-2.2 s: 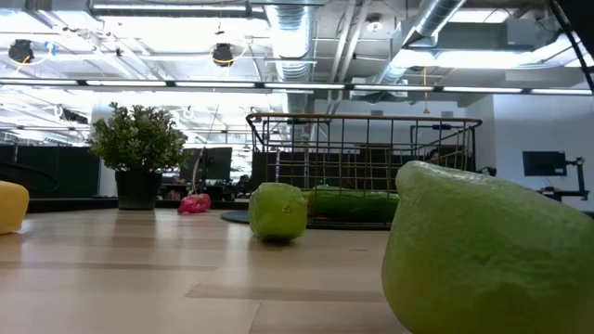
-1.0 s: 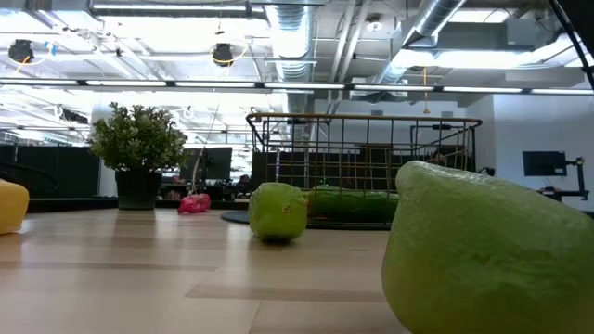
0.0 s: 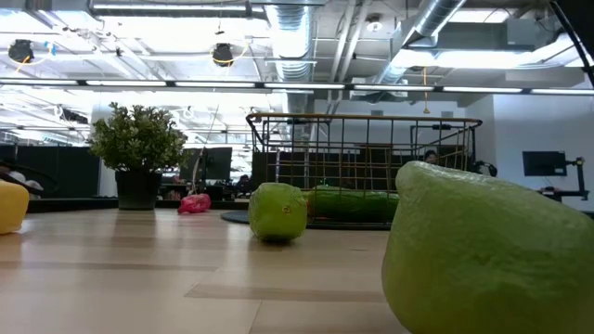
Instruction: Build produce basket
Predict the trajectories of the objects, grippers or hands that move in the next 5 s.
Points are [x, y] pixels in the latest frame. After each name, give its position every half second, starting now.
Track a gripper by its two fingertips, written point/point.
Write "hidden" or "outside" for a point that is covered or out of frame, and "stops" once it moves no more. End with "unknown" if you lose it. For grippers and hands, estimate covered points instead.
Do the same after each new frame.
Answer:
orange toy carrot: hidden [290, 25] [336, 84] [349, 133] [363, 177] [373, 186] hidden hidden hidden hidden [334, 207]
green cucumber: [354, 205] [354, 205] [354, 205] [354, 205] [354, 205] [354, 206] [354, 206] [354, 206] [354, 206] [354, 204] [368, 203]
robot's right gripper: outside outside [366, 47]/[366, 47] [390, 112]/[390, 112] [389, 151]/[389, 151] [400, 167]/[401, 166] [438, 152]/[441, 148] [452, 80]/[466, 81] [508, 123]/[537, 123] [478, 178]/[510, 177] [473, 187]/[502, 186]

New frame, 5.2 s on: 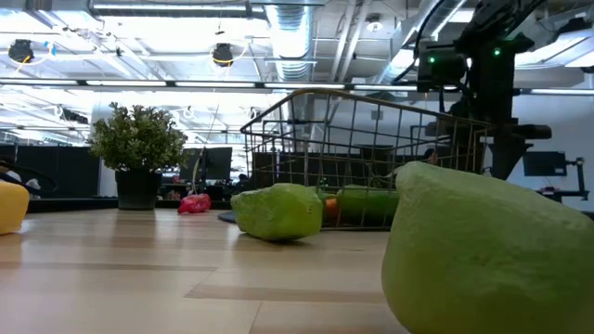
long red vegetable: hidden hidden hidden hidden hidden hidden hidden [553, 210] [527, 169] [414, 33] [393, 109]
robot's right gripper: [472, 188]/[500, 187] [519, 171]/[546, 169] [508, 175]/[538, 173] [470, 196]/[496, 202] [479, 199]/[503, 204] [482, 206]/[508, 212] [477, 211]/[499, 217] [487, 214]/[489, 215] [475, 165]/[475, 165] [387, 18]/[387, 18] [347, 89]/[347, 89]

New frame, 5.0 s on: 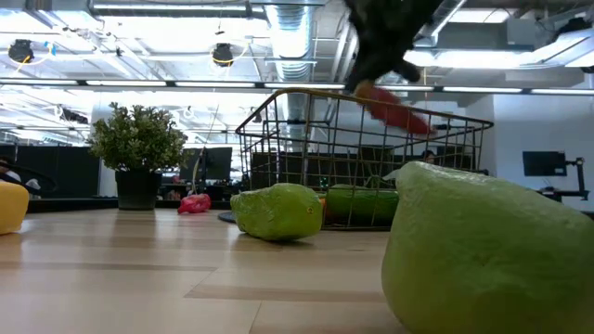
long red vegetable: [393, 109] [390, 142] [387, 168] [383, 169] [381, 176] [377, 182] [369, 182] [362, 182] [357, 182] stops
wire basket: [360, 161] [360, 161] [360, 161] [360, 161] [360, 161] [359, 162] [352, 164] [346, 167] [337, 168] [332, 168] [331, 171]
green cucumber: [369, 204] [369, 204] [369, 204] [369, 204] [369, 204] [368, 204] [363, 205] [358, 206] [354, 206] stops
robot's right gripper: [347, 89]/[347, 89] [311, 113]/[311, 113] [338, 162]/[338, 163] [333, 165]/[333, 165] [321, 146]/[321, 149] [295, 119]/[297, 122] [288, 143]/[290, 144] [286, 139]/[288, 140] [297, 141]/[298, 142] [328, 151]/[329, 151] [341, 156]/[341, 156]

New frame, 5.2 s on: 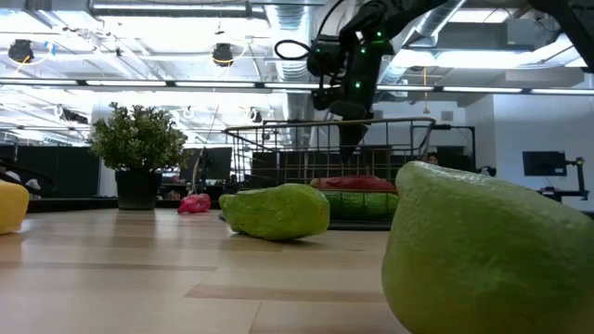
robot's left gripper: outside outside outside outside outside outside outside outside outside outside/[194, 2] [182, 21]/[194, 28]
robot's right gripper: [344, 157]/[344, 157] [370, 157]/[370, 157] [392, 167]/[392, 167] [398, 165]/[398, 165] [407, 97]/[407, 97] [467, 74]/[472, 73] [494, 120]/[518, 116] [481, 153]/[509, 151] [451, 167]/[476, 171] [467, 175]/[495, 176] [462, 183]/[489, 185]

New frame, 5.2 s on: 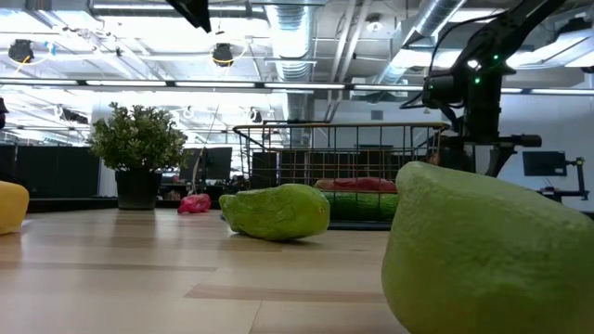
long red vegetable: [358, 186] [358, 186] [358, 186] [358, 186] [358, 186] [357, 186] [349, 186] [343, 186] [342, 186] [334, 186] [325, 185]
wire basket: [341, 173] [341, 173] [341, 173] [341, 173] [340, 173] [338, 173] [331, 172] [326, 172] [325, 171] [318, 169] [314, 167]
green cucumber: [354, 206] [354, 206] [354, 206] [354, 206] [353, 206] [353, 205] [350, 205] [347, 205] [346, 205] [339, 205] [333, 205]
robot's left gripper: [200, 29]/[210, 33] [200, 37]/[208, 42] [204, 45]/[211, 48] [204, 47]/[211, 49] [209, 48]/[215, 48] stops
robot's right gripper: [461, 183]/[488, 185] [467, 181]/[493, 183] [462, 201]/[489, 201] [462, 221]/[489, 220] [463, 216]/[471, 217] [439, 202]/[442, 203] [428, 147]/[430, 148] [380, 90]/[381, 92] [353, 84]/[354, 87] [347, 163]/[349, 165] [368, 140]/[370, 142]

